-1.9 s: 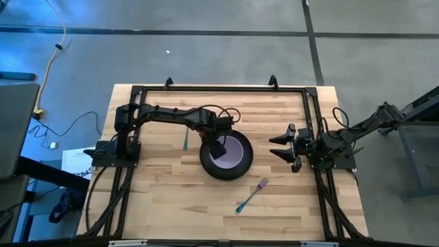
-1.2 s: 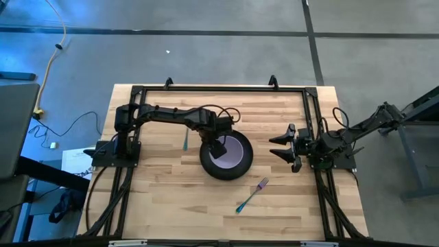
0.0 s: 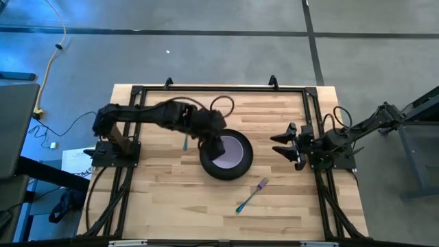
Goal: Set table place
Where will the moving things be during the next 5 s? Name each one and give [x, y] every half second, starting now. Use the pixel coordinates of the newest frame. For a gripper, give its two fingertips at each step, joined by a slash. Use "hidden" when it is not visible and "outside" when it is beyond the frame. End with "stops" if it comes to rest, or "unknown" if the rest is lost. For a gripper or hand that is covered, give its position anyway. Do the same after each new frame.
robot's left gripper: [220, 134]/[223, 141] [222, 141]/[226, 149] [203, 136]/[209, 143] [180, 127]/[186, 133] [162, 123]/[168, 128] [166, 129]/[171, 133] [185, 156]/[189, 161] [194, 174]/[197, 179] [212, 185]/[215, 190] stops
robot's right gripper: [272, 147]/[270, 139] [282, 146]/[277, 138] [286, 146]/[282, 138] [283, 138]/[280, 130] [280, 129]/[279, 123] [269, 130]/[269, 124] [269, 134]/[268, 128] [269, 139]/[267, 132] [271, 147]/[268, 140] [271, 155]/[268, 150] [277, 171]/[273, 166]

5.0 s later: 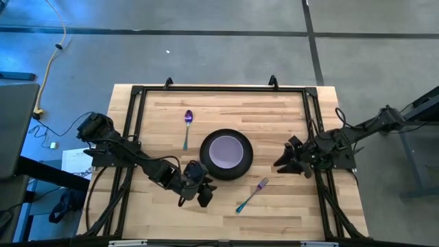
iridescent metal fork: [252, 195] [252, 195] [252, 195] [252, 195] [252, 195] [252, 195] [252, 195] [252, 195] [251, 196] [246, 201] [233, 210]
robot's left gripper: [213, 182]/[217, 188] [215, 189]/[219, 195] [218, 186]/[222, 192] [217, 185]/[221, 191] [210, 185]/[214, 192] [203, 188]/[207, 194] [194, 187]/[198, 194] [192, 186]/[196, 193] [189, 184]/[193, 191] [187, 184]/[191, 191] [177, 187]/[181, 194]
robot's right gripper: [277, 171]/[273, 166] [275, 168]/[272, 162] [277, 173]/[274, 167] [279, 180]/[278, 174] [274, 184]/[276, 179] [268, 185]/[272, 181] [264, 183]/[269, 180] [264, 183]/[268, 180] [262, 184]/[266, 181] [254, 190]/[259, 187] [238, 194]/[242, 189]

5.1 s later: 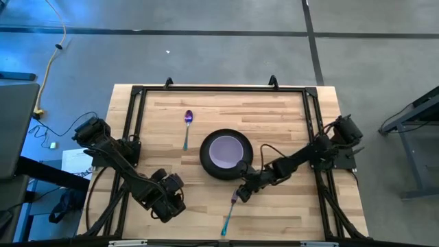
robot's left gripper: [177, 187]/[181, 194] [185, 187]/[189, 193] [208, 185]/[210, 193] [209, 184]/[213, 191] [216, 197]/[220, 202] [231, 203]/[236, 208] [227, 204]/[233, 208] [231, 210]/[234, 213] stops
robot's right gripper: [237, 194]/[241, 189] [243, 187]/[248, 183] [249, 178]/[255, 172] [257, 173]/[260, 164] [263, 172]/[266, 162] [269, 174]/[271, 164] [272, 173]/[273, 163] stops

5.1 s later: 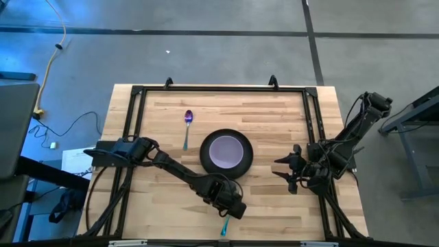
iridescent metal fork: [230, 212] [230, 212] [230, 212] [231, 213] [233, 213] [233, 213] [233, 213] [232, 213] [239, 216] [247, 218] [247, 218]
robot's left gripper: [228, 208]/[235, 212] [228, 208]/[233, 211] [229, 205]/[233, 208] [228, 207]/[233, 211] [230, 209]/[235, 212] [228, 210]/[234, 214] [227, 211]/[234, 215] [229, 213]/[235, 218] [231, 215]/[237, 220] [240, 216]/[246, 221] [247, 210]/[253, 215]

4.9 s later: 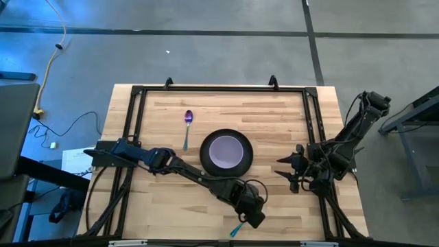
robot's left gripper: [247, 211]/[253, 217] [248, 211]/[253, 216] [249, 209]/[254, 215] [247, 212]/[252, 218] [246, 213]/[252, 218] [246, 217]/[251, 223] [246, 218]/[249, 221] [247, 219]/[249, 221] [247, 218]/[248, 220] [247, 217]/[248, 217] [239, 216]/[239, 216]

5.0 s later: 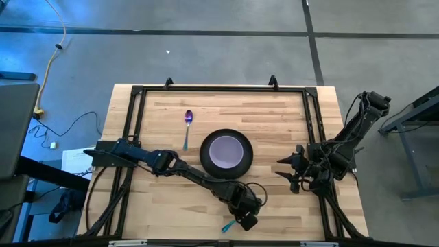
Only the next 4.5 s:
iridescent metal fork: [241, 215] [236, 214] [232, 212] [229, 210] [228, 209] [228, 209] stops
robot's left gripper: [239, 216]/[239, 216] [227, 211]/[228, 211] [227, 209]/[229, 211] [228, 208]/[228, 209] stops

